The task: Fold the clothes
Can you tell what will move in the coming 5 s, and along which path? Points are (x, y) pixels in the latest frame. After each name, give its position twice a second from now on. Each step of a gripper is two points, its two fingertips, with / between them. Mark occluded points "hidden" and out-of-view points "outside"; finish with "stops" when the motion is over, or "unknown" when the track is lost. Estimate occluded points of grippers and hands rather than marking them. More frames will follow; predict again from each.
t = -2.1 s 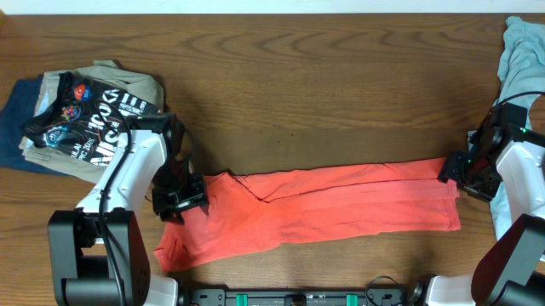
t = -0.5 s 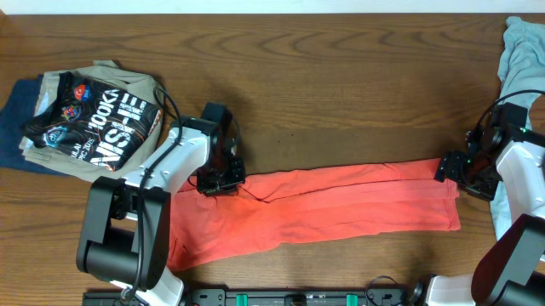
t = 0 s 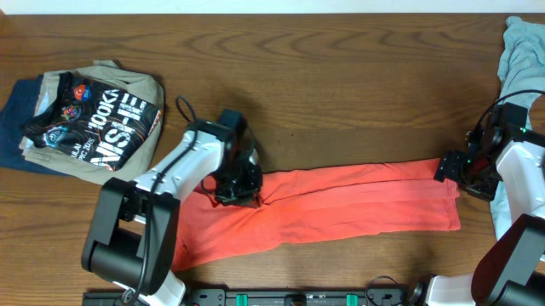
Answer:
red t-shirt: (302, 209) (302, 209) (302, 209) (302, 209) (301, 207) (295, 199) (290, 191) stops
robot's left gripper: (259, 206)/(260, 206) (287, 229)/(288, 229) (252, 215)/(273, 211) (181, 196)/(198, 188) (171, 216)/(187, 207) (179, 194)/(180, 194) (165, 168)/(180, 159) (160, 186)/(190, 167) (165, 183)/(181, 174) (166, 189)/(182, 180) (166, 189)/(182, 180)
robot's right gripper: (437, 178)/(467, 191) (437, 177)/(467, 191) (437, 177)/(468, 191) (437, 177)/(468, 191) (436, 176)/(467, 190) (435, 176)/(466, 190) (435, 174)/(467, 188) (435, 175)/(467, 189) (435, 175)/(466, 189) (432, 177)/(463, 191) (422, 194)/(452, 207)

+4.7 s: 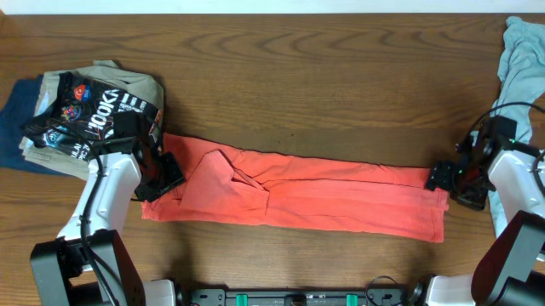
red t-shirt: (290, 191) (290, 191) (290, 191) (290, 191) (290, 191) (293, 190) (300, 187) (300, 186) (294, 190) stops
robot's right gripper: (427, 186)/(457, 199) (419, 197)/(447, 210) (429, 181)/(456, 193) (429, 185)/(449, 195) (436, 193)/(439, 194) (431, 190)/(431, 190) (451, 126)/(451, 126) (448, 131)/(448, 131) (450, 176)/(450, 176) (460, 203)/(460, 203) (460, 205)/(470, 211)

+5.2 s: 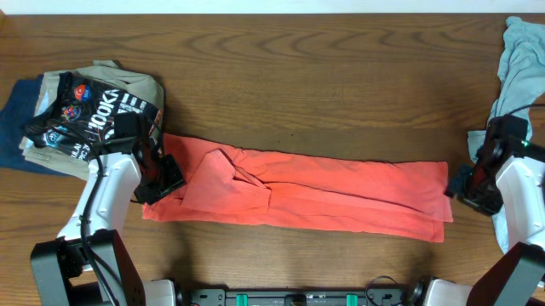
red t-shirt: (294, 190) (294, 190) (294, 190) (302, 185) (306, 181) (296, 180) (284, 181) (280, 181) stops
robot's left gripper: (166, 192)/(182, 183) (166, 192)/(182, 183) (166, 192)/(182, 183) (166, 192)/(182, 183) (173, 189)/(189, 179) (176, 187)/(192, 178) (176, 187)/(192, 178) (176, 187)/(192, 178) (176, 187)/(192, 178) (176, 187)/(192, 178) (168, 191)/(200, 174)
robot's right gripper: (452, 196)/(473, 207) (427, 190)/(456, 202) (421, 200)/(448, 210) (432, 197)/(432, 197) (456, 161)/(456, 161) (395, 155)/(395, 155) (346, 164)/(346, 164) (330, 169)/(330, 169) (315, 170)/(322, 170) (308, 174)/(316, 173) (327, 172)/(337, 171)

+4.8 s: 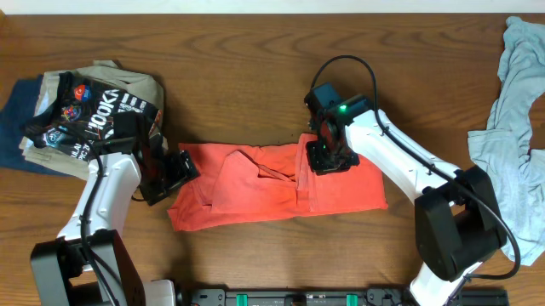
red t-shirt: (279, 180) (279, 180) (281, 180) (278, 180) (251, 181) (272, 181) (296, 181) stops
robot's left gripper: (170, 191)/(198, 174) (168, 186)/(200, 171) (185, 189)/(213, 179) (212, 184)/(213, 184) (171, 182)/(172, 182) (226, 159)/(227, 159) (316, 164)/(317, 164) (317, 163)/(342, 162) (271, 148)/(296, 144) (246, 149)/(271, 144) (251, 159)/(275, 154)
robot's right gripper: (318, 172)/(327, 170) (330, 171)/(341, 170) (331, 172)/(342, 171) (340, 174)/(348, 174) (384, 166)/(392, 166) (403, 163)/(411, 164) (403, 163)/(411, 164) (401, 163)/(409, 164) (382, 162)/(389, 163) (330, 171)/(337, 170) (293, 195)/(309, 186)

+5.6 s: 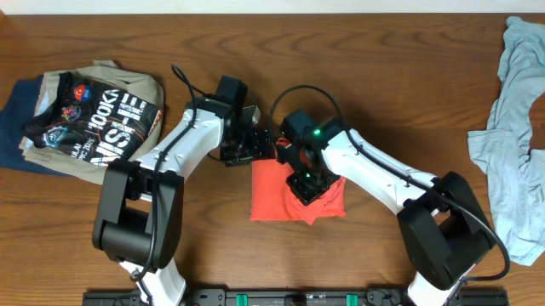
robot's left gripper: (252, 161)/(276, 157) (250, 161)/(274, 157) (249, 164)/(273, 160) (249, 164)/(273, 160) (249, 164)/(273, 160) (245, 181)/(269, 176) (231, 163)/(256, 158) (253, 142)/(274, 141) (245, 188)/(261, 187) (244, 207)/(263, 204) (239, 142)/(274, 141)
robot's right gripper: (303, 199)/(303, 199) (361, 192)/(361, 191) (370, 198)/(370, 198) (330, 173)/(346, 169) (339, 176)/(339, 176) (381, 181)/(381, 181) (371, 172)/(371, 172) (331, 174)/(331, 174) (336, 208)/(336, 208) (346, 170)/(351, 170) (364, 179)/(370, 178)

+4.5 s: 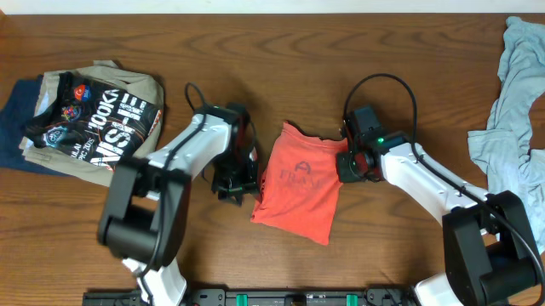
red t-shirt: (301, 182) (301, 182) (300, 182) (298, 181) (191, 82) (124, 76) (95, 90) (96, 104) (88, 103) (80, 102) (78, 102)
robot's left gripper: (244, 207)/(263, 204) (239, 142)/(274, 141) (259, 159)/(288, 155) (282, 165)/(283, 165) (191, 70)/(193, 70) (107, 60)/(109, 59) (24, 89)/(57, 64) (36, 84)/(72, 58) (183, 101)/(219, 93) (170, 170)/(211, 164) (149, 168)/(196, 163)
robot's right gripper: (346, 170)/(351, 170) (364, 179)/(370, 178) (369, 184)/(374, 184) (380, 187)/(380, 187) (391, 193)/(393, 193) (391, 193)/(393, 194) (391, 193)/(394, 193) (384, 188)/(395, 188) (342, 164)/(379, 169) (364, 170)/(402, 180) (382, 166)/(426, 171)

